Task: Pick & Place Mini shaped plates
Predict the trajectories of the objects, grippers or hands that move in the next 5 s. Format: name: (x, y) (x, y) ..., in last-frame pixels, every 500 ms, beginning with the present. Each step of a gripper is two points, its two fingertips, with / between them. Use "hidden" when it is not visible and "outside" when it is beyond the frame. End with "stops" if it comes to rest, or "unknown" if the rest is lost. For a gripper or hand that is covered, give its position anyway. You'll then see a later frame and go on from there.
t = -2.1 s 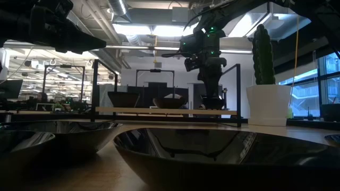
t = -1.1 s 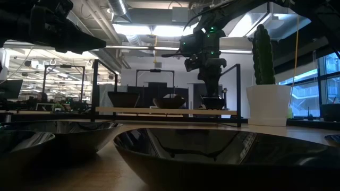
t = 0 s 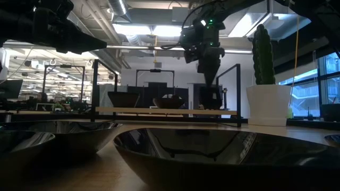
small black square plate: (210, 92) (211, 91) (211, 98) (211, 101) stops
robot's right gripper: (208, 88)/(208, 88) (209, 87)/(209, 87) (210, 93)/(209, 93) (208, 93)/(206, 94) (192, 30)/(189, 33) outside outside outside (240, 3)/(239, 4) outside (267, 11)/(267, 11)

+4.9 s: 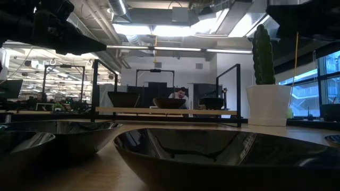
robot's left gripper: (106, 47)/(106, 47) (105, 49)/(105, 49) (106, 47)/(106, 47) (106, 47)/(106, 47) (102, 24)/(102, 24) outside outside outside outside outside outside
robot's right gripper: (267, 8)/(267, 8) (264, 10)/(264, 10) (279, 15)/(279, 15) (282, 19)/(281, 20) (282, 22)/(281, 22) stops

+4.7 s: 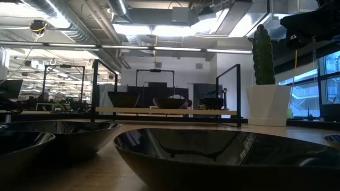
black angular mini bowl: hidden hidden hidden hidden hidden hidden hidden (1, 115) (10, 101) (34, 67) (57, 32)
robot's left gripper: outside outside outside outside outside outside outside outside outside outside (13, 66)/(13, 67)

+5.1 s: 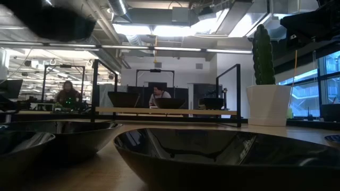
black angular mini bowl: (62, 25) hidden hidden hidden (136, 60) (133, 69) (127, 82) (124, 84) (124, 84) (123, 91) (123, 97)
robot's left gripper: (46, 38)/(46, 38) outside outside outside (140, 40)/(140, 40) (132, 77)/(132, 77) (128, 87)/(128, 87) (125, 90)/(125, 90) (124, 90)/(124, 90) (123, 89)/(124, 90) (128, 57)/(130, 58)

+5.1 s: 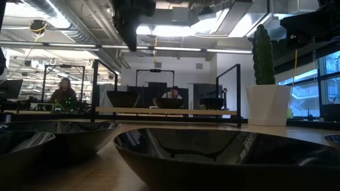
black teardrop mini plate: (338, 142) (338, 142) (338, 142) (338, 142) (338, 142) (338, 142) (338, 142) (338, 142) (338, 142) (327, 143) (288, 139)
glossy black oval plate: (234, 160) (234, 160) (234, 160) (234, 160) (234, 160) (234, 160) (234, 160) (234, 160) (234, 160) (230, 160) (218, 161)
robot's left gripper: (132, 51)/(133, 51) outside (107, 20)/(107, 20) (106, 24)/(106, 24) (106, 24)/(106, 24) (106, 26)/(105, 25) (104, 32)/(104, 32) stops
robot's right gripper: (283, 24)/(282, 25) (283, 26)/(282, 27) (281, 28)/(280, 29) (282, 28)/(281, 28) (281, 1)/(279, 2) outside outside outside outside outside outside/(327, 156)

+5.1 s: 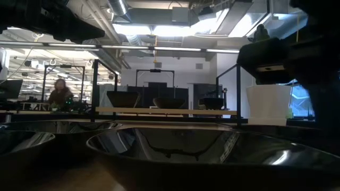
black teardrop mini plate: (279, 138) (259, 108) (232, 84) (194, 67) (178, 66) (174, 81) (170, 90) (170, 100) stops
robot's right gripper: outside/(327, 155) (304, 123)/(302, 122) (232, 71)/(231, 71) (167, 36)/(167, 36) (173, 61)/(174, 61) (168, 76)/(168, 76) (165, 84)/(165, 84) (163, 84)/(166, 84) (161, 71)/(163, 72) outside (295, 3)/(295, 3)

